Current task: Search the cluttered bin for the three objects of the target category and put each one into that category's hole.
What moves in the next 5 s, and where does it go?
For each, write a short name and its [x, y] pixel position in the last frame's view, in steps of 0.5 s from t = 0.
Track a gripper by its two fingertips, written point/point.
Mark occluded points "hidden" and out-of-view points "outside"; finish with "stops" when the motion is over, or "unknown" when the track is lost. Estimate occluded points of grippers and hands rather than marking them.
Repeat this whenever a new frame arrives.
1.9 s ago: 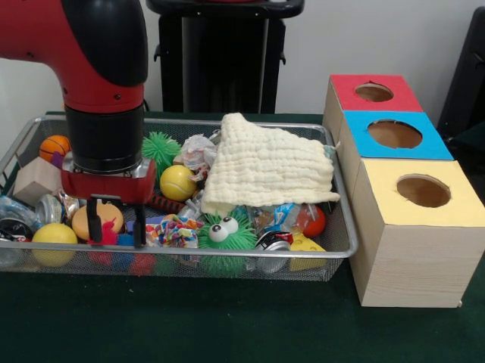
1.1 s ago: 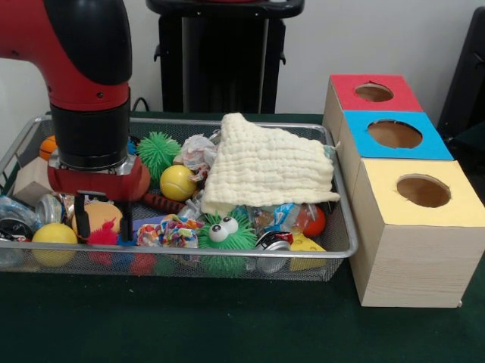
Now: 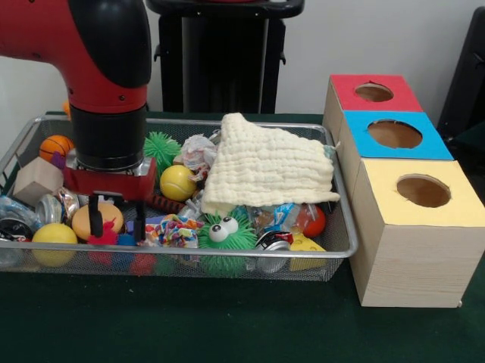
gripper: [129, 240]/[98, 238] [129, 243]/[98, 240] [124, 249]/[93, 246] [138, 236]/[108, 233] [143, 216]/[114, 214] [145, 216]/[116, 214] [145, 216]/[116, 214] [141, 216]/[112, 214] [138, 216]/[110, 213] [143, 220]/[115, 218] [144, 228]/[115, 226]

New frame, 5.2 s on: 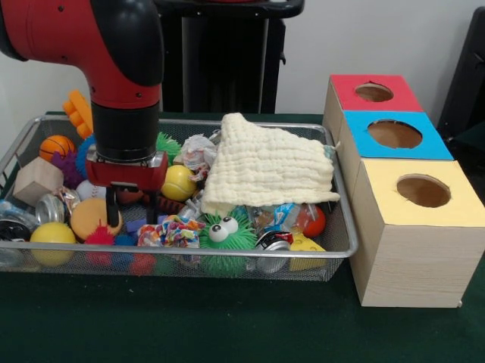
multicolored spiky caterpillar toy: [129, 253] [128, 254] [128, 256] [127, 257] [127, 257] [127, 257] [121, 239] [108, 197] [93, 176] [96, 176] [100, 169]
colorful crumpled wrapper: [171, 236] [170, 237] [170, 237] [169, 237] [169, 237] [170, 237] [171, 235] [174, 229] [161, 244] stops
gripper: [142, 229]/[114, 227] [137, 234]/[109, 231] [131, 249]/[102, 247] [130, 254]/[102, 252] [128, 257]/[110, 255] [121, 256]/[121, 256] [121, 236]/[121, 236] [99, 184]/[99, 184] [87, 170]/[87, 170] [90, 170]/[90, 170] [97, 162]/[97, 162]

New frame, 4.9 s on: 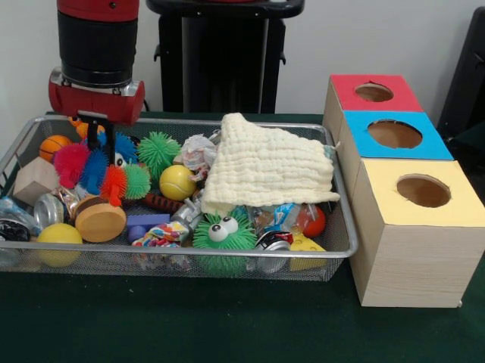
multicolored spiky caterpillar toy: [102, 174] [92, 148] [85, 129] [96, 162] [112, 183] [117, 184] stops
gripper: [95, 168]/[95, 168] [91, 143]/[91, 143] [80, 123]/[80, 123] [85, 126]/[84, 126] [106, 130]/[79, 126] [113, 128]/[86, 125] [151, 133]/[123, 131] [201, 137]/[173, 137] [221, 136]/[194, 135] [242, 131]/[214, 129] [265, 132]/[237, 130]

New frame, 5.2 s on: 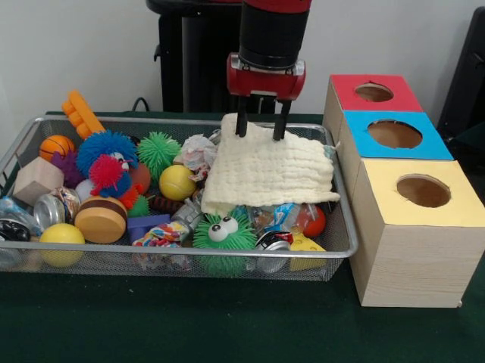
cream cloth: [265, 165] [261, 172] [253, 181] [242, 189] [231, 195] [216, 189] [158, 181] [142, 175] [144, 172] [111, 149] [59, 127]
mint green cloth: [277, 171] [277, 171] [276, 172] [274, 175] [271, 176] [268, 176] [264, 177] [262, 177] stops
blue puffer ball with eyes: hidden hidden hidden [261, 178] [254, 178] [246, 179] [210, 199] [199, 204] [199, 206] [190, 215] [179, 235]
colorful crumpled wrapper: [161, 244] [161, 244] [161, 244] [161, 244] [161, 244] [159, 245] [139, 234] [133, 232] [133, 232] [131, 236] [127, 248]
gripper: [269, 138]/[242, 136] [258, 161]/[231, 159] [239, 184]/[212, 181] [217, 196]/[209, 195] [199, 203]/[199, 203] [173, 190]/[173, 190] [113, 149]/[113, 149] [101, 143]/[101, 143] [107, 135]/[107, 135] [101, 102]/[101, 102] [46, 82]/[46, 82]

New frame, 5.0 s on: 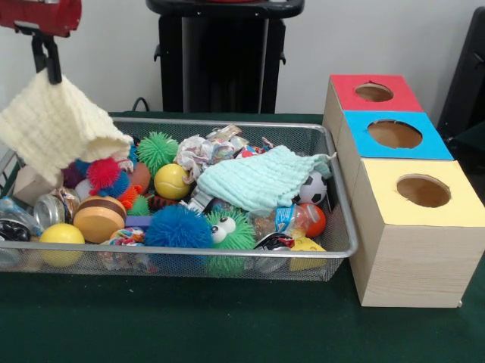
cream cloth: [59, 127] [47, 125] [44, 136] [45, 179] stops
gripper: [45, 82]/[45, 82] [17, 79]/[17, 79] [23, 83]/[17, 82] [40, 86]/[10, 83] [64, 91]/[32, 88] [144, 101]/[112, 101] [187, 111]/[156, 111] [193, 111]/[164, 110] [206, 120]/[178, 119] [248, 123]/[220, 122] [258, 124]/[231, 122]

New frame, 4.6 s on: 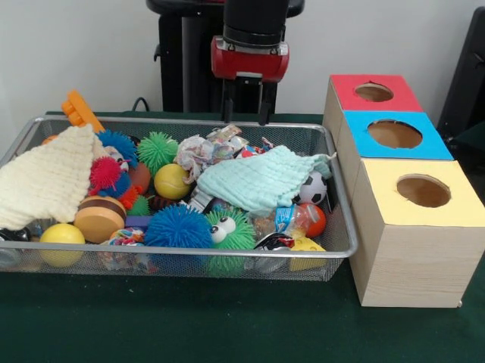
mint green cloth: [260, 178] [260, 178] [260, 178] [260, 178] [260, 178] [260, 178] [260, 178] [259, 179] [252, 178] [241, 171] [186, 157]
yellow plush duck: hidden hidden hidden hidden hidden hidden hidden hidden hidden [237, 193] [202, 171]
gripper: [254, 123]/[227, 122] [255, 127]/[228, 125] [239, 150]/[213, 148] [236, 157]/[211, 155] [253, 158]/[228, 155] [257, 160]/[232, 157] [252, 169]/[227, 166] [246, 187]/[224, 184] [227, 191]/[227, 191] [211, 190]/[211, 190] [152, 171]/[152, 171]

